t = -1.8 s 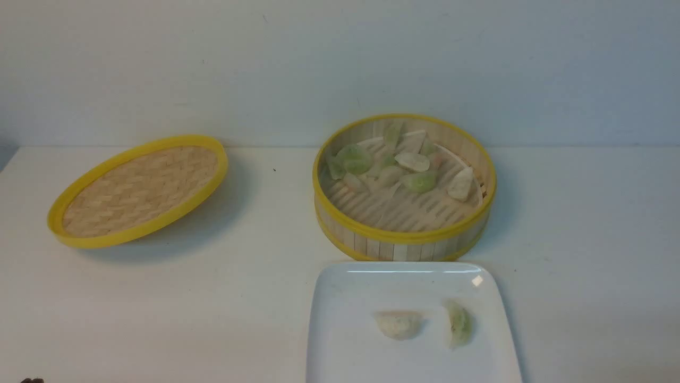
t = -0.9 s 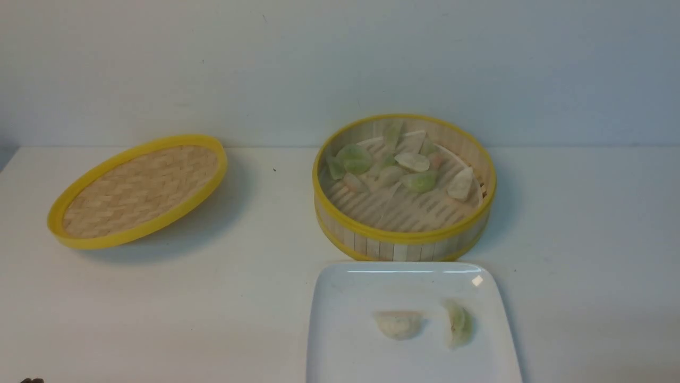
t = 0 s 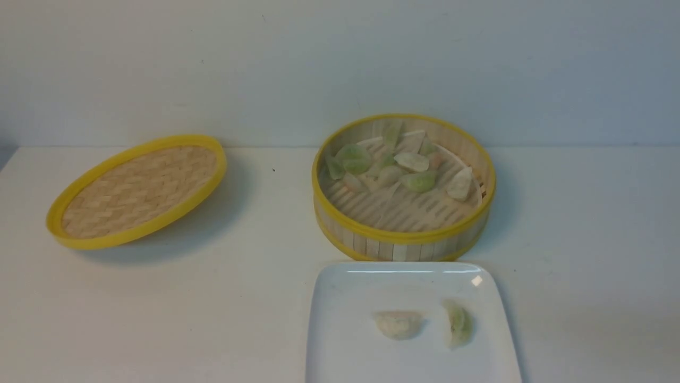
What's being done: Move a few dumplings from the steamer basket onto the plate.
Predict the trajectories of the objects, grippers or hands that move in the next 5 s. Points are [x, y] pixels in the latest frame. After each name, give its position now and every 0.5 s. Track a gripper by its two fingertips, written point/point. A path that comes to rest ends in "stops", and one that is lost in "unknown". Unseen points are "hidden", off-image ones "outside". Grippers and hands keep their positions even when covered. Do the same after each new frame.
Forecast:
pink dumpling: [354, 183] [354, 183] [354, 183] [354, 183] [354, 183] hidden hidden hidden hidden [358, 294] [362, 298]
robot's left gripper: outside outside [234, 190]/[234, 190] [387, 145]/[387, 145] [357, 173]/[359, 175] [351, 167]/[376, 182] [346, 176]/[365, 190] [339, 175]/[357, 187] [363, 118]/[386, 127] [355, 294]/[375, 308] [361, 283]/[382, 298]

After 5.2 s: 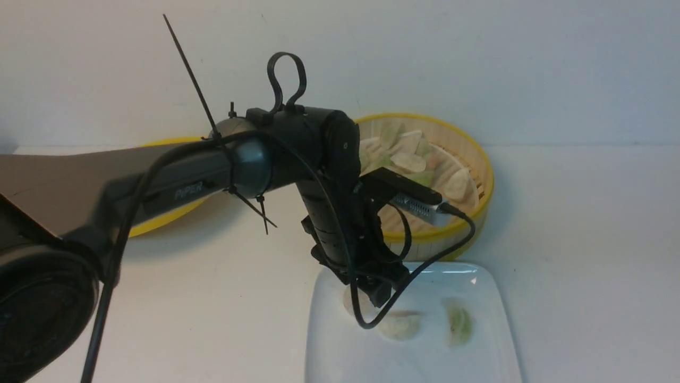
white dumpling: [458, 185] [458, 185] [458, 185] [459, 186] [462, 190] [477, 109] [484, 137] [471, 302] [446, 339] [426, 317] [426, 316]
robot's left gripper: [358, 282]/[384, 301] [351, 207]/[351, 207] [209, 259]/[209, 259] [142, 293]/[142, 293] [139, 307]/[139, 307] [138, 306]/[138, 306] [139, 262]/[139, 262] [139, 260]/[139, 260] [138, 266]/[138, 266] stops
robot's right gripper: outside [610, 154]/[610, 154] [492, 130]/[502, 129] [445, 169]/[477, 162] [440, 192]/[469, 187] [455, 117]/[475, 113] [478, 49]/[502, 46] [436, 323]/[457, 314] [420, 320]/[440, 309] [407, 295]/[439, 278] [413, 106]/[449, 98]

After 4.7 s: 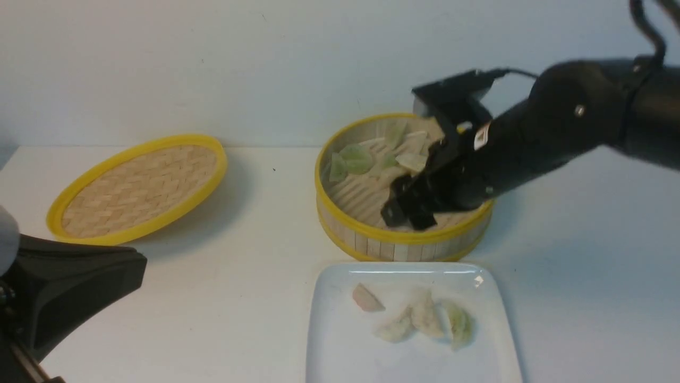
green dumpling: hidden [421, 183] [423, 183] [424, 186] [425, 189] [427, 192] [428, 194] [440, 190] [459, 184] [477, 177] [454, 278]
robot's left gripper: [137, 270]/[137, 270] [136, 271]/[136, 271] [128, 312]/[128, 312] [126, 318]/[126, 318] [126, 319]/[126, 319] [126, 319]/[126, 319] [123, 325]/[123, 325] [122, 329]/[122, 329] stops
robot's right gripper: [392, 217]/[427, 202] [412, 117]/[445, 111] [402, 175]/[431, 169] [406, 187]/[436, 182] [436, 163]/[443, 161] [439, 134]/[441, 133] [412, 188]/[452, 179] [410, 192]/[436, 188] [433, 163]/[463, 156] [454, 143]/[488, 137] [434, 270]/[465, 261]

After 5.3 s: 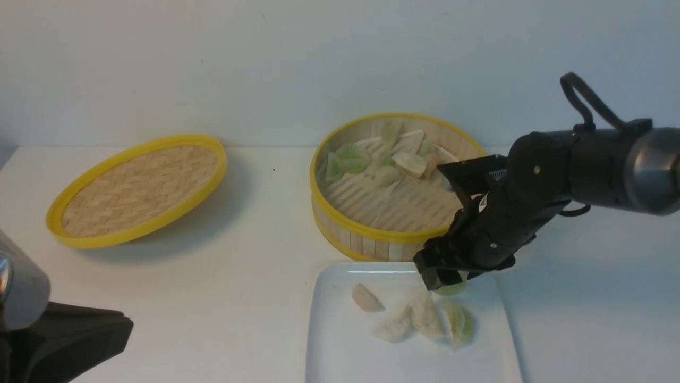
robot's left gripper: [121, 334]/[121, 334] [121, 334]/[121, 334] [126, 314]/[126, 314] [140, 226]/[140, 226] [159, 207]/[159, 207] [163, 245]/[163, 245] [162, 246]/[162, 246] [58, 280]/[58, 280] outside outside outside
robot's right gripper: [432, 280]/[463, 272] [436, 272]/[473, 260] [551, 136]/[577, 129] outside outside outside outside stops

